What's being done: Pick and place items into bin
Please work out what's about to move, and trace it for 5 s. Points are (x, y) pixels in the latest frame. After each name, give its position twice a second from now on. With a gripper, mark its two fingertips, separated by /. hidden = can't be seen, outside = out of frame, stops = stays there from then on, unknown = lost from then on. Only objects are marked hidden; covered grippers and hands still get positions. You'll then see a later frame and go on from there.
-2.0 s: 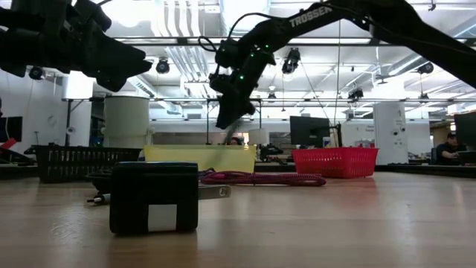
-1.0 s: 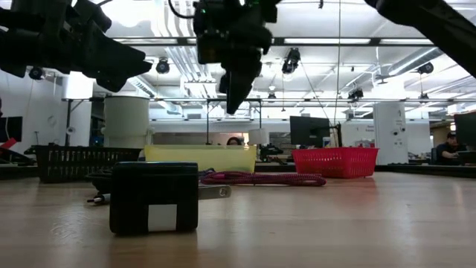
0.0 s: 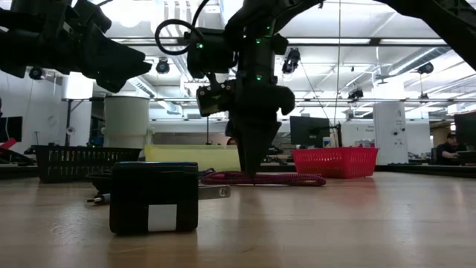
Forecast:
red braided cable: (263, 179) (263, 176) (249, 142) (219, 86) (215, 95) hidden hidden hidden hidden hidden hidden
dark bundled cable: (186, 176) (186, 176) (186, 176) (186, 176) (186, 176) (186, 176) (186, 176) (186, 176) (186, 176) (188, 176) (198, 177)
robot's right gripper: (252, 172)/(248, 174) (253, 183)/(252, 184) (252, 143)/(252, 143) (212, 83)/(212, 83) (211, 94)/(212, 94) (207, 97)/(210, 99) (204, 98)/(202, 99) (196, 130)/(184, 126) (191, 150)/(178, 144) (195, 163)/(183, 158) (194, 180)/(182, 174)

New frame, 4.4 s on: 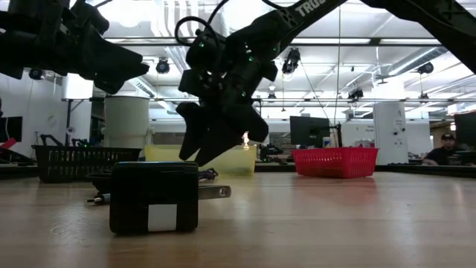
dark bundled cable: (186, 176) (196, 177) (206, 177) (212, 154) (207, 110) (209, 100) (215, 108) hidden hidden hidden hidden
robot's right gripper: (194, 162)/(182, 157) (194, 177)/(181, 171) (201, 184)/(194, 182) (210, 168)/(209, 168) (190, 102)/(190, 102) (193, 90)/(193, 90) (199, 100)/(199, 100) (196, 98)/(197, 99) (208, 86)/(208, 90) (233, 45)/(232, 48) (277, 41)/(276, 44)

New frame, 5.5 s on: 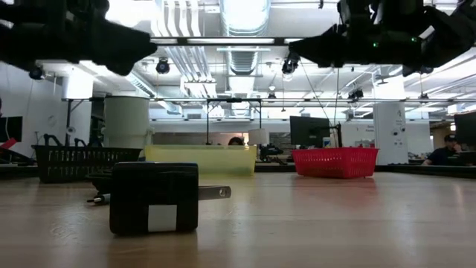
black coiled cable: (132, 186) (132, 186) (132, 186) (131, 186) (129, 186) (122, 177) (154, 150) (202, 107) (198, 107) (202, 112) hidden
robot's left gripper: (157, 45)/(150, 38) (185, 87)/(174, 83) (167, 120)/(151, 116) (159, 159)/(141, 159) (151, 186)/(132, 188) (148, 174)/(147, 174) (174, 140)/(173, 140) (202, 82)/(202, 82) (191, 95)/(191, 96) (195, 96)/(196, 99) (191, 94)/(191, 99)

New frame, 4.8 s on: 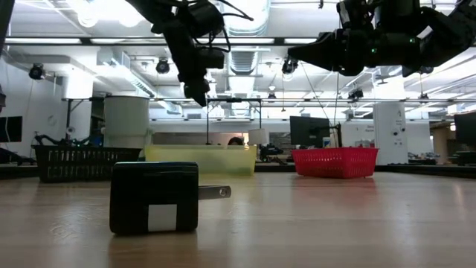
robot's left gripper: (197, 97)/(198, 102) (183, 91)/(181, 96) (131, 91)/(136, 86) (26, 72)/(40, 72) outside/(1, 77) outside outside outside outside outside (27, 167)/(51, 162)

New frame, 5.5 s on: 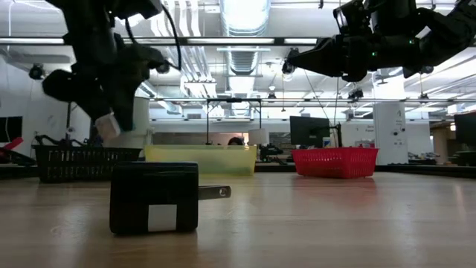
robot's left gripper: (113, 130)/(125, 126) (85, 122)/(94, 122) (72, 131)/(84, 134) (99, 120)/(114, 118) (208, 68)/(212, 45) (191, 107)/(198, 86) (191, 99)/(214, 64) (156, 123)/(169, 96) (152, 150)/(152, 137) (142, 189)/(134, 195) (143, 183)/(114, 192)
robot's right gripper: (287, 62)/(286, 62) (286, 60)/(285, 60) (286, 54)/(285, 54) (285, 51)/(284, 51) (285, 52)/(284, 52) stops

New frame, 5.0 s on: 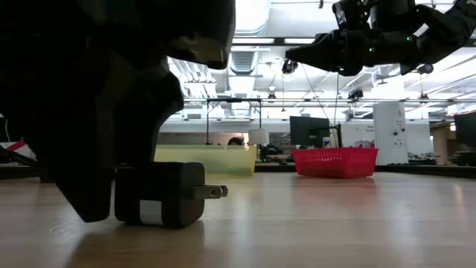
black wall charger: (161, 194) (163, 194) (163, 194) (118, 164) (76, 123) (94, 82) (60, 114) (68, 134) hidden hidden hidden
robot's left gripper: (143, 183)/(114, 192) (177, 172)/(137, 179) (194, 171)/(156, 178) (163, 178)/(139, 181) (93, 116)/(74, 115) (99, 83)/(93, 83) (62, 112)/(62, 115) (74, 130)/(73, 132) (68, 132)/(66, 137) (96, 117)/(98, 119) (197, 48)/(196, 46)

